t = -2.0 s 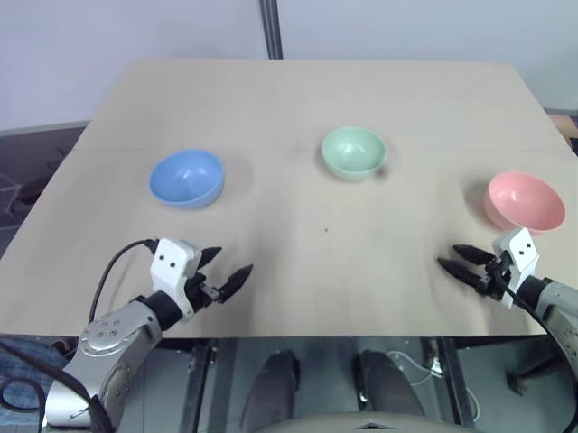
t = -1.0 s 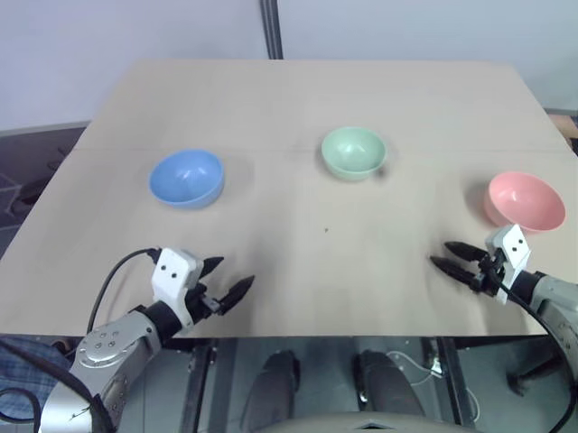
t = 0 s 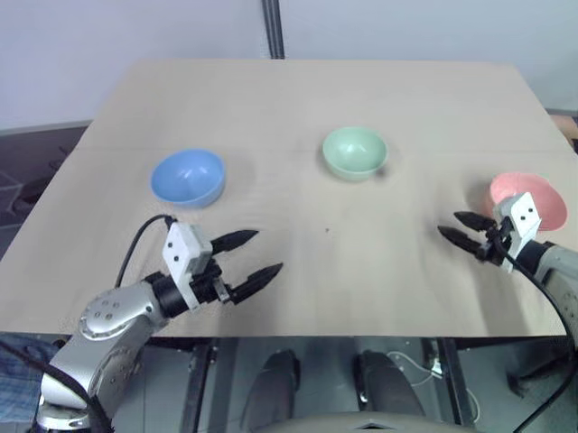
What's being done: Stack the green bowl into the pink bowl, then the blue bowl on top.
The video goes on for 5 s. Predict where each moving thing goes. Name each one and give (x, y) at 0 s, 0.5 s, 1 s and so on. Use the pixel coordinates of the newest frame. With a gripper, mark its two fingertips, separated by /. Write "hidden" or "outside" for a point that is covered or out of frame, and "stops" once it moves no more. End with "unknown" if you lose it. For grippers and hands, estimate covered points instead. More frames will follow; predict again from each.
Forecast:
pink bowl: (525, 202) (523, 202) (521, 201) (501, 208) (428, 217) (355, 227) (331, 232) stops
green bowl: (354, 153) (354, 153) (354, 153) (354, 153) (354, 153) (354, 153) (354, 153) (354, 153) (354, 153) (348, 152) (339, 149)
left gripper: (259, 231)/(284, 262) (277, 222)/(296, 260) (288, 221)/(303, 262) (293, 223)/(306, 264) (293, 225)/(305, 266) (293, 227)/(305, 267) (291, 228)/(303, 267) (290, 217)/(305, 254) (260, 181)/(285, 209) (248, 176)/(275, 201) (246, 181)/(273, 206)
right gripper: (453, 214)/(437, 226) (473, 209)/(456, 221) (494, 214)/(475, 223) (477, 219)/(467, 227) (415, 226)/(409, 244) (354, 233)/(352, 260) (337, 225)/(336, 268) (353, 166)/(342, 205) (348, 142)/(332, 174) (341, 151)/(326, 176) (335, 163)/(322, 178)

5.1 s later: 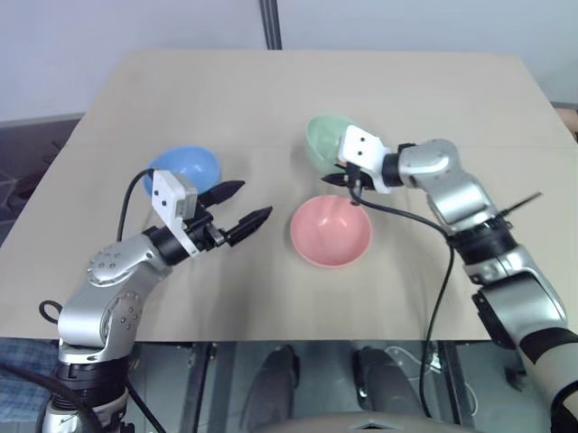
green bowl: (337, 148) (335, 176) (330, 226) (331, 225) (331, 225) (331, 225) (331, 225) (331, 225) (331, 225) (331, 225) (333, 212)
blue bowl: (183, 177) (183, 177) (183, 177) (183, 177) (183, 177) (182, 177) (183, 176) (193, 171) (304, 156) (343, 167) (333, 201)
left gripper: (246, 182)/(273, 207) (270, 198)/(291, 232) (275, 198)/(294, 233) (259, 189)/(283, 216) (217, 176)/(247, 196) (200, 185)/(223, 199) (208, 193)/(221, 200) (210, 184)/(228, 187) (303, 176)/(322, 190) (336, 189)/(352, 206) (351, 191)/(350, 231)
right gripper: (334, 165)/(321, 179) (338, 200)/(323, 218) (316, 220)/(316, 251) (375, 162)/(367, 187) (406, 179)/(400, 200) (414, 181)/(407, 203) (412, 179)/(405, 202) (410, 179)/(403, 202) (409, 179)/(402, 202) (414, 178)/(406, 200) (415, 180)/(408, 202)

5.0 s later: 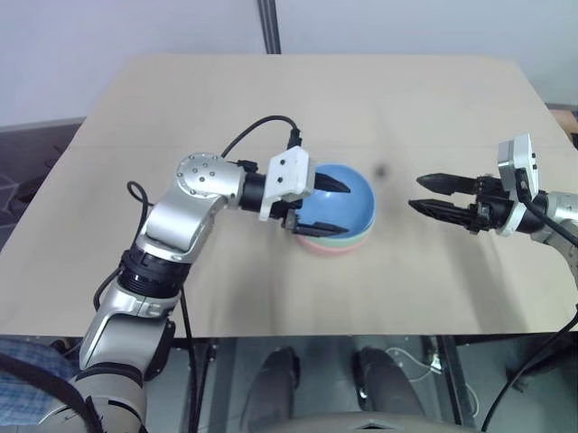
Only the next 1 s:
green bowl: (333, 212) (330, 224) (331, 225)
blue bowl: (333, 201) (330, 215) (331, 216)
left gripper: (351, 191)/(350, 231) (335, 183)/(338, 232) (318, 179)/(325, 225)

